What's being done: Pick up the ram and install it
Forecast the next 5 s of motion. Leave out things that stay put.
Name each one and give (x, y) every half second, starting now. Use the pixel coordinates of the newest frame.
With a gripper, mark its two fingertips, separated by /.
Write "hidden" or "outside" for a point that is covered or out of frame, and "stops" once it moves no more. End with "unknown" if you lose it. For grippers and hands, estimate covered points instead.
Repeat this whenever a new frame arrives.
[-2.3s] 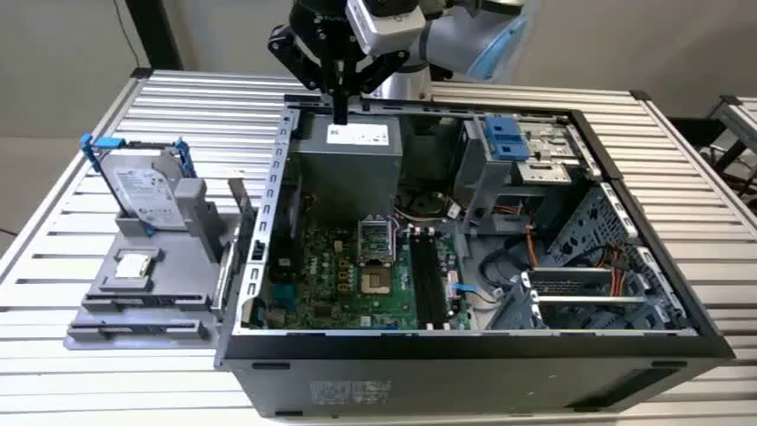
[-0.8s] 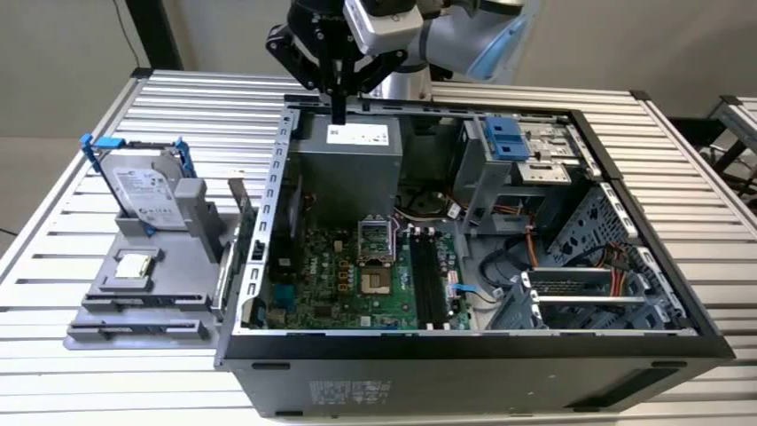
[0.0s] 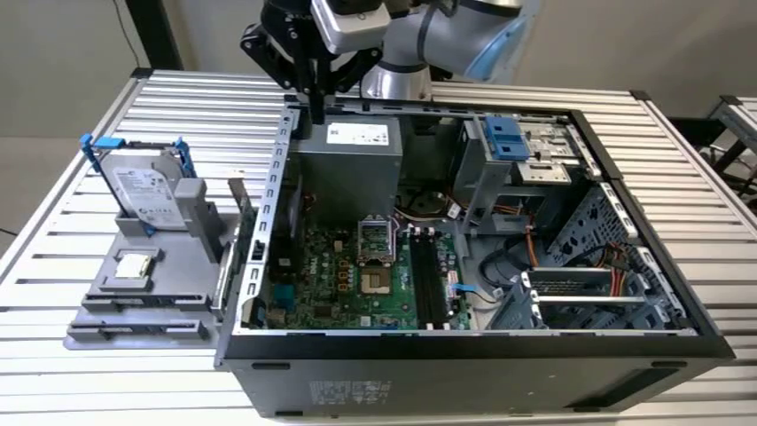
gripper: (319, 118)/(319, 118) (304, 117)/(304, 117) (292, 117)/(292, 117) (284, 117)/(284, 117) (273, 116)/(273, 116) (262, 116)/(262, 116) (247, 116)/(247, 116) (230, 115)/(230, 115) (213, 115)/(213, 115) (197, 114)/(197, 114) (183, 114)/(183, 114)

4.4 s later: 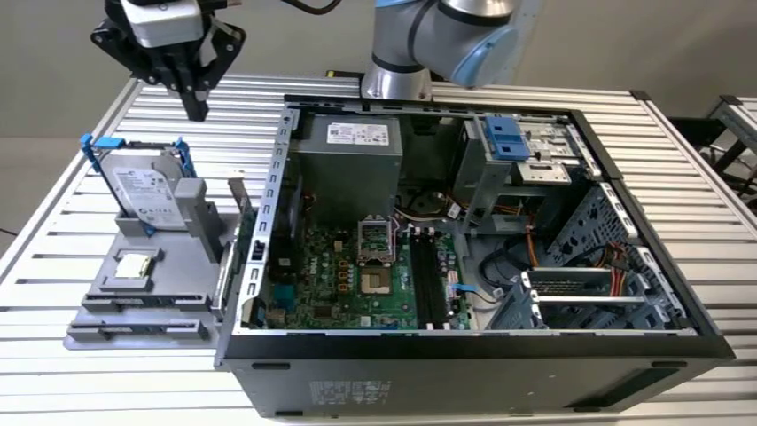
gripper: (200, 114)/(200, 114) (186, 114)/(186, 114) (179, 114)/(179, 114) (179, 114)/(179, 114) (179, 114)/(179, 114) (176, 114)/(176, 114) (158, 113)/(158, 113) (140, 113)/(140, 113) (129, 112)/(129, 112) (129, 114)/(129, 114) (125, 122)/(125, 122)

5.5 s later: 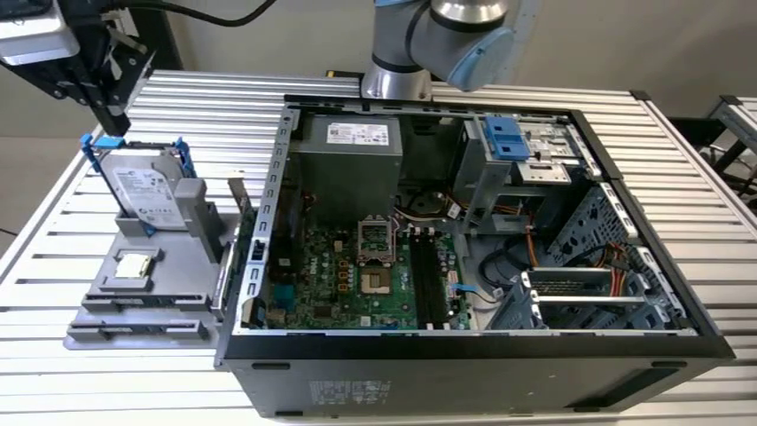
gripper: (121, 129)/(121, 129) (112, 145)/(112, 145) (103, 162)/(103, 162) (93, 180)/(93, 180) stops

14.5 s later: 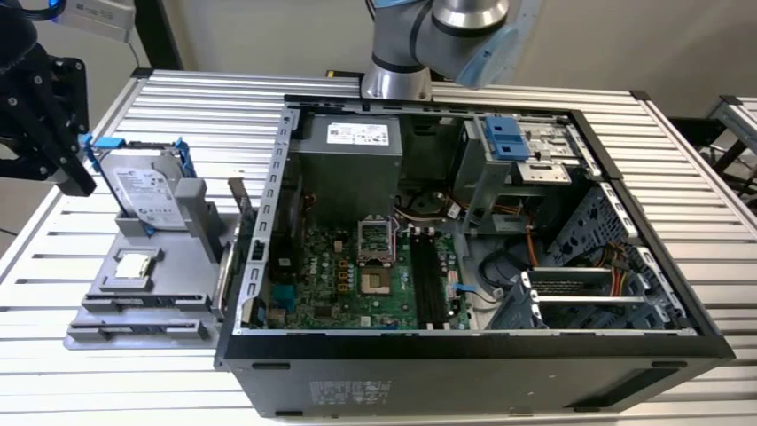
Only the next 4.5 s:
gripper: (84, 188)/(84, 188) (78, 188)/(78, 188) (70, 188)/(70, 188) (64, 188)/(64, 188) (58, 191)/(58, 191) (56, 194)/(56, 194) (56, 195)/(56, 195) (50, 203)/(50, 203) (45, 211)/(45, 211) (61, 163)/(3, 248)

